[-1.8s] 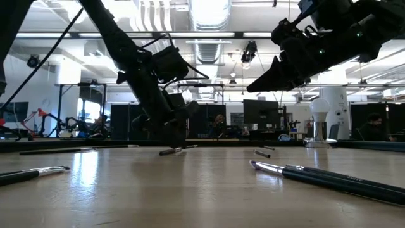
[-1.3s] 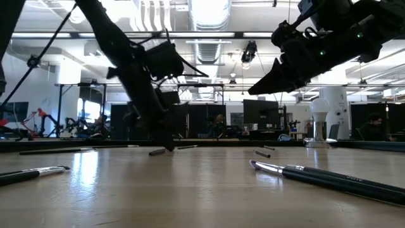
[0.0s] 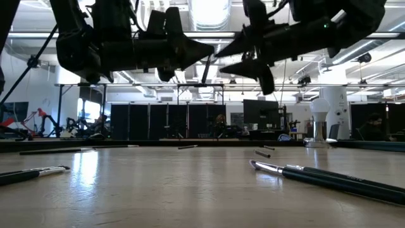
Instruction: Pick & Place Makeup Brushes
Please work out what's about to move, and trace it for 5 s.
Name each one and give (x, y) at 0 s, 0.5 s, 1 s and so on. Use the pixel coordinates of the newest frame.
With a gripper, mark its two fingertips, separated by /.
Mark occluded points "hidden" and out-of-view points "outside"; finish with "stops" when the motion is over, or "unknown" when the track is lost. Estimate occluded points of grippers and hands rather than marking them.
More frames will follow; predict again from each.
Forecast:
black makeup brush: (208, 65) (246, 54) (283, 42) (321, 30) hidden hidden hidden hidden hidden hidden hidden
robot's left gripper: (211, 51)/(211, 51) (212, 51)/(212, 51) (198, 53)/(199, 50) (182, 69)/(182, 65) (182, 77)/(182, 73) (182, 78)/(182, 74) (181, 85)/(181, 81) (180, 85)/(181, 82) (178, 97)/(178, 95) (172, 116)/(172, 116) (100, 121)/(102, 120)
robot's right gripper: (215, 55)/(219, 67) (204, 56)/(206, 62) (222, 54)/(222, 55) (297, 11)/(297, 12) outside outside outside outside outside (280, 31)/(280, 31) (265, 59)/(265, 59)

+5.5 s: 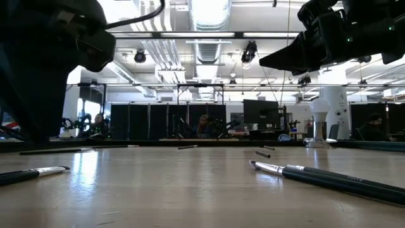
black makeup brush: (14, 173) (14, 173) (11, 172) (8, 171) (30, 165) (86, 151) (143, 137) (156, 157) (157, 158) (155, 157) (151, 157)
robot's left gripper: (40, 135)/(51, 129) (17, 158)/(30, 158) (9, 163)/(21, 165) (24, 174)/(28, 174) (38, 170)/(39, 170) (114, 133)/(114, 133) (168, 103)/(168, 103) (163, 127)/(163, 127) (172, 144)/(178, 141) (174, 154)/(179, 153) (171, 152)/(171, 152)

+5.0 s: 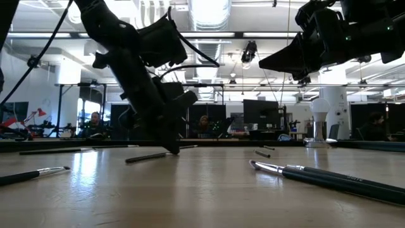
black makeup brush: (151, 157) (153, 156) (153, 156) (154, 156) (149, 155) (156, 142) (180, 100) (193, 72) (195, 64) (199, 63) (264, 43)
robot's left gripper: (171, 152)/(171, 152) (193, 95)/(193, 95) (166, 124)/(169, 123) (178, 144)/(183, 143) (176, 153)/(179, 152) (185, 134)/(185, 134) (200, 72)/(200, 72) (201, 37)/(201, 37) (201, 33)/(201, 33) (200, 31)/(200, 31) (191, 43)/(191, 38)
robot's right gripper: (259, 64)/(259, 64) (259, 65)/(259, 65) (258, 62)/(258, 66) (258, 62)/(258, 65) (259, 64)/(258, 68) (259, 65)/(258, 68) (250, 63)/(250, 69) (204, 47)/(207, 60) (196, 43)/(198, 50) (193, 44)/(193, 44) (227, 27)/(227, 27)

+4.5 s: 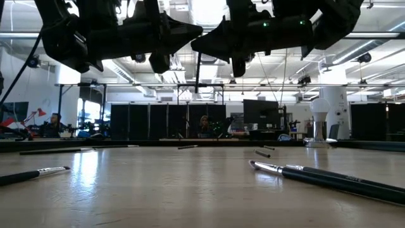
black makeup brush: (199, 63) (264, 43) hidden hidden hidden hidden hidden hidden hidden hidden hidden
robot's left gripper: (200, 31)/(200, 31) (191, 43)/(191, 38) (190, 53)/(190, 49) (190, 60)/(190, 56) (190, 64)/(190, 60) (190, 64)/(190, 60) (189, 70)/(190, 67) (187, 80)/(187, 80) (168, 108)/(168, 108) (178, 131)/(181, 130) (174, 146)/(178, 146)
robot's right gripper: (193, 44)/(193, 44) (227, 27)/(227, 27) outside outside outside outside (401, 9)/(400, 10) (276, 42)/(276, 42) (249, 64)/(249, 64) (245, 69)/(245, 69) (245, 68)/(245, 68)

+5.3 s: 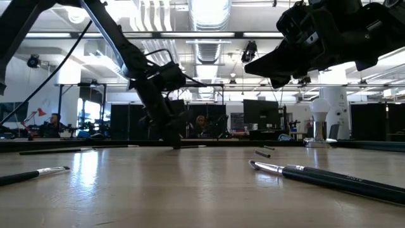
black makeup brush: (190, 147) (177, 144) (176, 114) (198, 50) (218, 42) (239, 35) (273, 26) (344, 16) hidden hidden hidden
robot's left gripper: (170, 150)/(172, 150) (156, 148)/(156, 148) (160, 121)/(160, 121) (181, 60)/(181, 60) (185, 49)/(185, 49) (185, 55)/(185, 53) (177, 71)/(178, 67) (175, 74)/(177, 69) stops
robot's right gripper: (245, 68)/(245, 68) (246, 71)/(246, 72) (249, 76)/(249, 76) (218, 29)/(218, 39) (208, 4)/(208, 15) (210, 12)/(210, 12) (264, 22)/(265, 23) outside outside outside outside

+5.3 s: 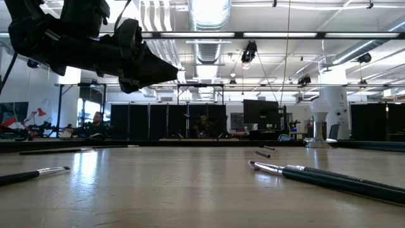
black makeup brush with lettering: (345, 179) (345, 179) (345, 179) (345, 179) (345, 179) (358, 172) (371, 165) (383, 158) hidden hidden hidden
robot's left gripper: (175, 76)/(176, 71) (175, 66)/(175, 66) (164, 71)/(164, 71) (158, 70)/(158, 70) (158, 70)/(158, 70) (158, 70)/(158, 70) (160, 68)/(160, 68) (160, 69)/(160, 69) (160, 70)/(160, 70) (159, 78)/(159, 78) (159, 81)/(159, 81)
robot's right gripper: outside (371, 11)/(371, 15) (282, 87)/(285, 90) (240, 134)/(254, 137) (246, 160)/(258, 159) (258, 169)/(260, 169) (237, 80)/(237, 80) outside outside outside outside

